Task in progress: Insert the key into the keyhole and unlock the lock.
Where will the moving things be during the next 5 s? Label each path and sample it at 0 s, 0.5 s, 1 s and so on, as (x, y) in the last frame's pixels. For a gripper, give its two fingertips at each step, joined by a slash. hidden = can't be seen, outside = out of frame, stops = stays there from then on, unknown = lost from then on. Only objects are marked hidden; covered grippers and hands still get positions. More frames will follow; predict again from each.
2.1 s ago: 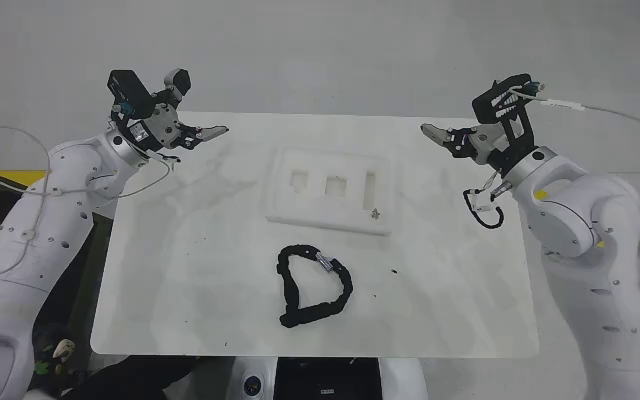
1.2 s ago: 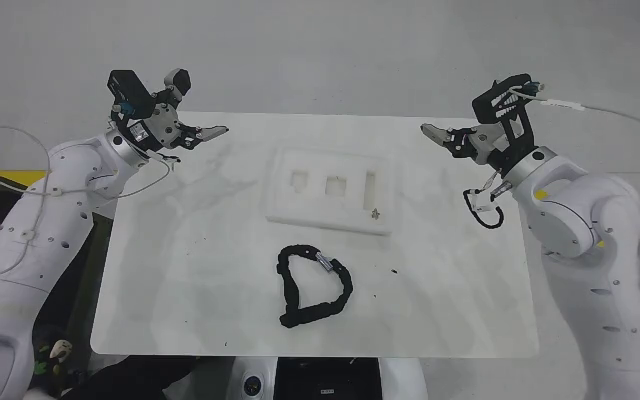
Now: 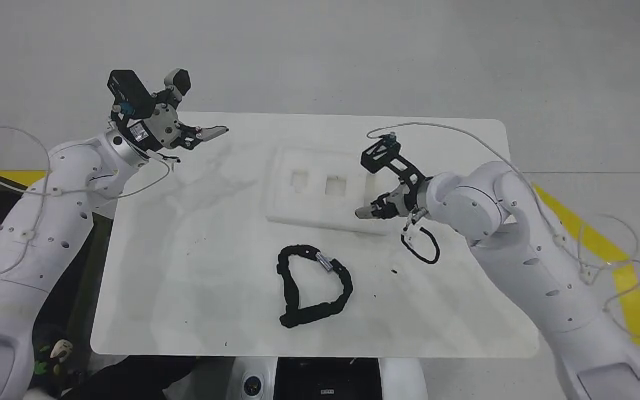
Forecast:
small metal key: hidden hidden hidden hidden hidden hidden hidden (376, 182) (397, 178) stops
robot's left gripper: (184, 71)/(227, 130) (184, 71)/(227, 131) (184, 71)/(227, 131) (184, 71)/(227, 130) (184, 71)/(227, 131) (184, 71)/(227, 131) (184, 71)/(227, 130) (184, 71)/(227, 130) (184, 71)/(227, 131) (213, 84)/(247, 149) (294, 153)/(300, 225)
robot's right gripper: (354, 217)/(398, 181) (346, 225)/(388, 193) (357, 223)/(379, 206) (363, 219)/(377, 209) (372, 214)/(372, 214) (382, 206)/(382, 205) (388, 191)/(388, 190) (382, 178)/(382, 177) (402, 177)/(403, 176) stops

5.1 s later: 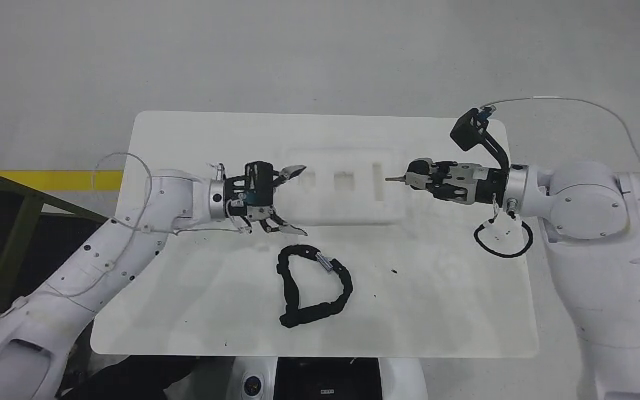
small metal key: (399, 179) (399, 179) (399, 179) (399, 179) (399, 179) (399, 179) (399, 179) (392, 183) (372, 191) (347, 198) (336, 202)
black chain lock: (313, 285) (313, 285) (313, 285) (313, 285) (313, 285) (313, 285) (315, 281) (322, 253) (326, 219) stops
white foam block: (341, 186) (341, 186) (341, 186) (341, 186) (341, 186) (341, 186) (341, 186) (340, 180) (338, 168) (337, 162) (337, 161)
robot's left gripper: (303, 165)/(305, 235) (336, 217)/(315, 282) (333, 225)/(306, 282) (337, 232)/(305, 284) (337, 236)/(307, 282) (335, 245)/(316, 276) (330, 256)/(329, 258) (337, 221)/(336, 223) (330, 177)/(330, 180) (324, 191)/(325, 194) (319, 196)/(319, 199)
robot's right gripper: (403, 177)/(403, 176) (403, 177)/(403, 176) (403, 177)/(403, 176) (403, 177)/(403, 176) (403, 177)/(403, 176) (403, 177)/(403, 176) (403, 177)/(403, 176) (402, 177)/(402, 177) (367, 189)/(368, 189) (350, 194)/(350, 194) (337, 201)/(337, 200)

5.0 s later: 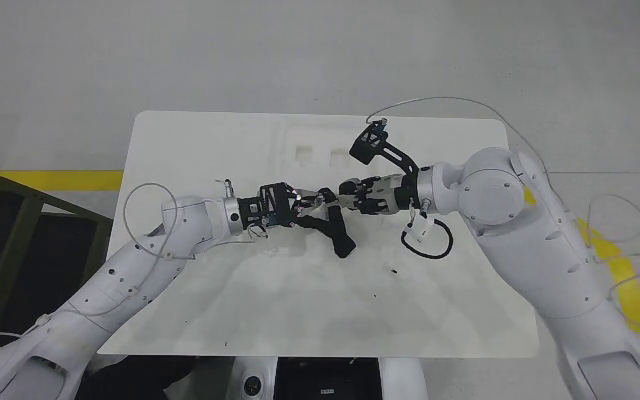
small metal key: (336, 202) (334, 202) (333, 200) (332, 199) (329, 199) (325, 199) (322, 199) (320, 199) (320, 198) (316, 199) (322, 194)
robot's right gripper: (337, 201)/(337, 200) (334, 200)/(335, 200) (334, 200)/(334, 199) (332, 197)/(332, 197) (329, 198)/(330, 198) (332, 195)/(332, 195) (325, 198)/(326, 197) (318, 197)/(319, 197) (316, 197)/(318, 196) (305, 202)/(322, 187) (320, 204)/(335, 190)

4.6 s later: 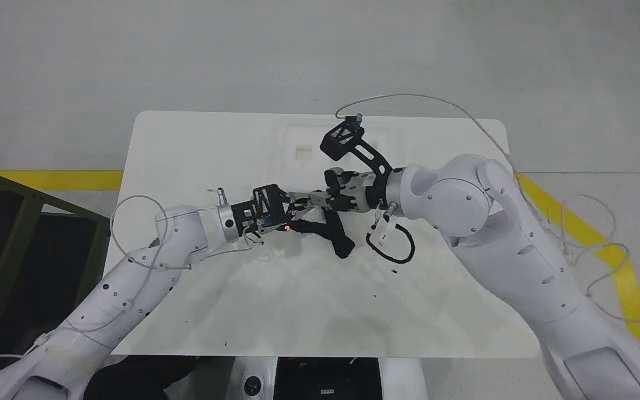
small metal key: (315, 199) (324, 193) (323, 192) (320, 193) (318, 194) (315, 194) (314, 193) (322, 200) (331, 210) (329, 209) (327, 215)
black chain lock: (320, 221) (320, 222) (320, 222) (320, 222) (321, 223) (321, 223) (321, 223) (326, 229) (331, 238) (327, 245) (320, 259)
robot's left gripper: (312, 198)/(312, 201) (310, 193)/(311, 195) (311, 193)/(312, 195) (311, 193)/(312, 196) (313, 194)/(314, 196) (313, 194)/(314, 196) (311, 193)/(312, 195) (314, 210)/(315, 212) (326, 218)/(326, 220) (324, 223)/(324, 226) (321, 230)/(320, 232)
robot's right gripper: (307, 201)/(325, 185) (322, 202)/(335, 190) (326, 193)/(335, 186) (327, 191)/(328, 190) (323, 193)/(323, 192) (320, 194)/(320, 194) (309, 205)/(334, 181) (328, 234)/(343, 170) (334, 237)/(344, 171) (343, 244)/(342, 171) (332, 239)/(328, 182)

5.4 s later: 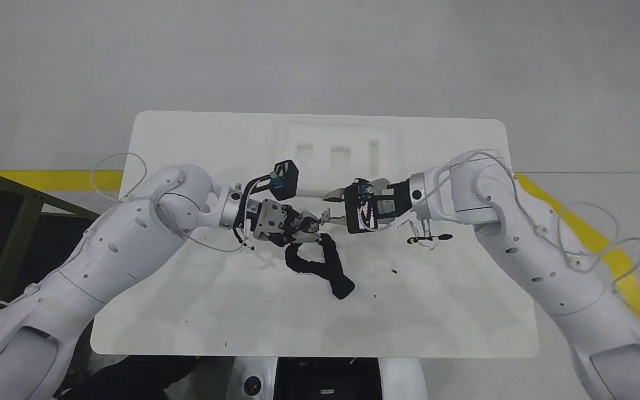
small metal key: (324, 217) (324, 218) (324, 218) (318, 214) (309, 206) (301, 197) (290, 188) (269, 180) (250, 177) (243, 171) (242, 170)
black chain lock: (319, 261) (319, 261) (319, 261) (317, 258) (312, 253) (305, 247) (300, 242) (287, 236) (275, 233) stops
robot's left gripper: (318, 232)/(318, 235) (318, 233)/(318, 235) (318, 232)/(318, 235) (316, 228)/(316, 230) (313, 224)/(313, 227) (302, 212)/(302, 215) (294, 204)/(294, 207) (270, 192)/(271, 194) (245, 187)/(246, 189) (228, 170)/(251, 209) (201, 111)/(238, 158)
robot's right gripper: (327, 223)/(325, 200) (323, 228)/(319, 208) (320, 222)/(320, 221) (313, 219)/(313, 217) (308, 223)/(308, 221) (313, 249)/(321, 187) (313, 249)/(328, 194) (311, 243)/(326, 189) (313, 244)/(329, 189) (316, 243)/(331, 188) (329, 219)/(347, 163)

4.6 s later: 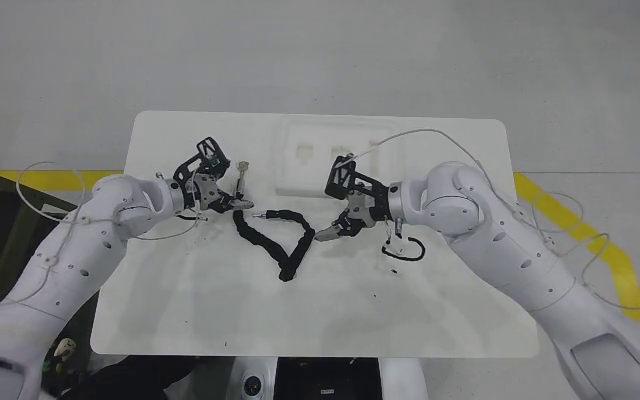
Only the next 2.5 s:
robot's left gripper: (226, 164)/(252, 206) (193, 97)/(232, 145) (175, 65)/(221, 115) (173, 58)/(218, 105) stops
robot's right gripper: (316, 242)/(331, 187) (339, 202)/(362, 148) (406, 141)/(458, 98) (427, 126)/(486, 84) stops

